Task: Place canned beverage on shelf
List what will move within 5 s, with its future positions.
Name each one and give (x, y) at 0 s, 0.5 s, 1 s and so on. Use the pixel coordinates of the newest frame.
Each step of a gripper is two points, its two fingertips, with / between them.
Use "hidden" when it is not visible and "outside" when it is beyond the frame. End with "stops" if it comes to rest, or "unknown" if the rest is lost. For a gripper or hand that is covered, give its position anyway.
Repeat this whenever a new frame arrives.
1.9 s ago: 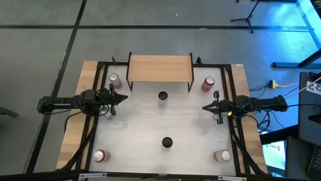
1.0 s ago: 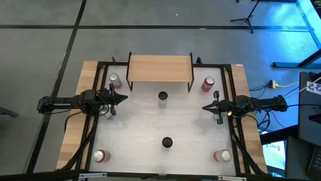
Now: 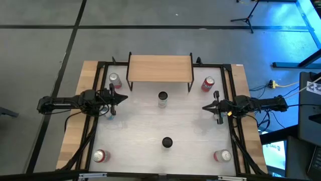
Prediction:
robot's left gripper: (128, 97)/(128, 97) (128, 96)/(128, 96) (122, 88)/(122, 89) (126, 85)/(126, 85) (151, 81)/(151, 81) (161, 75)/(163, 81) (165, 77)/(168, 88) (167, 87)/(168, 97) (166, 91)/(167, 100) (165, 93)/(166, 101) (163, 90)/(164, 97)

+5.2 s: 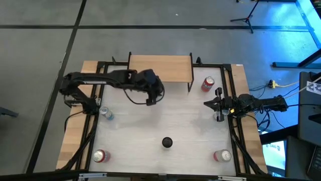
robot's left gripper: (160, 84)/(161, 92) (147, 63)/(150, 71) (138, 48)/(141, 56) (134, 46)/(136, 53) (133, 45)/(136, 52) (134, 44)/(137, 51) (135, 42)/(138, 50) (137, 40)/(139, 48) (151, 63)/(152, 73) (156, 91)/(158, 102) (169, 122)/(170, 134)

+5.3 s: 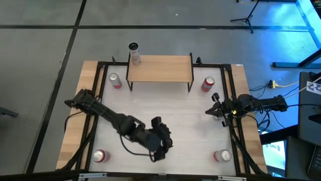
white can with black lid: hidden (167, 143) hidden hidden hidden hidden hidden hidden hidden hidden (132, 64)
robot's left gripper: (171, 133)/(173, 146) (175, 135)/(176, 149) (176, 132)/(177, 150) (171, 133)/(173, 150) (169, 132)/(172, 148) (168, 135)/(172, 150) (168, 138)/(170, 147) (164, 129)/(164, 139) (150, 100)/(151, 110) (137, 70)/(139, 80) (132, 56)/(134, 64)
robot's right gripper: (206, 114)/(206, 113) (206, 114)/(206, 113) (205, 115)/(205, 114) (205, 115)/(205, 114) (205, 115)/(205, 114) (205, 115)/(205, 114) (205, 115)/(205, 114) (206, 110)/(205, 110) (206, 97)/(206, 96) (208, 91)/(208, 91) (208, 90)/(208, 89)

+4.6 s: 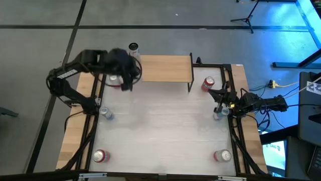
robot's left gripper: (136, 67)/(138, 76) (132, 55)/(134, 63) (134, 58)/(136, 65) (135, 59)/(137, 67) (134, 56)/(137, 65) (137, 51)/(139, 61) (151, 69)/(151, 81) (158, 95)/(157, 106) (156, 107)/(154, 118) stops
robot's right gripper: (208, 90)/(208, 89) (208, 90)/(208, 89) (208, 90)/(208, 90) (208, 90)/(208, 90) (208, 90)/(208, 90) (207, 90)/(208, 90) (207, 90)/(207, 90) (210, 78)/(211, 78) (218, 65)/(219, 64) (211, 73)/(212, 72) (208, 84)/(215, 75)

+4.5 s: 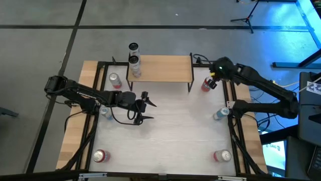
red soda can: (208, 84) (208, 84) (208, 85) (208, 85) (208, 85) (208, 85) (209, 86) (206, 89) (200, 94) (183, 80) (165, 60)
robot's left gripper: (157, 107)/(154, 117) (157, 107)/(154, 117) (157, 107)/(154, 118) (156, 107)/(154, 118) (156, 107)/(154, 118) (156, 107)/(154, 118) (156, 107)/(154, 118) (156, 110)/(153, 120) (156, 110)/(154, 120) (154, 111)/(153, 121) (150, 113)/(149, 123)
robot's right gripper: (211, 73)/(212, 72) (208, 84)/(215, 75) (208, 80)/(214, 71) (208, 84)/(214, 76) (207, 85)/(213, 76) (207, 87)/(212, 78) (209, 85)/(214, 78) (209, 88)/(212, 80) (202, 96)/(203, 86) (186, 82)/(187, 71) (168, 62)/(169, 52)

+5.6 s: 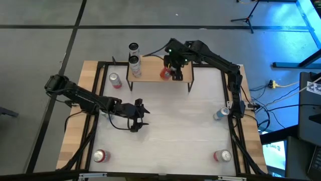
red soda can: (167, 71) (165, 99) (163, 102) (161, 105) (160, 106) (162, 106) stops
robot's left gripper: (150, 114)/(149, 124) (148, 113)/(147, 123) (145, 116)/(145, 126) (145, 116)/(145, 127) (145, 116)/(144, 127) (145, 116)/(144, 127) (148, 112)/(148, 123) (157, 100)/(157, 110) (164, 95)/(164, 105) (165, 96)/(166, 106) (166, 98)/(167, 107)
robot's right gripper: (170, 75)/(170, 65) (168, 99)/(166, 90) (165, 104)/(163, 96) (164, 106)/(162, 97) (163, 107)/(162, 98) (164, 109)/(162, 97) (172, 107)/(171, 95) (183, 105)/(183, 92) (184, 103)/(183, 89) (186, 108)/(184, 94) (185, 107)/(184, 94)

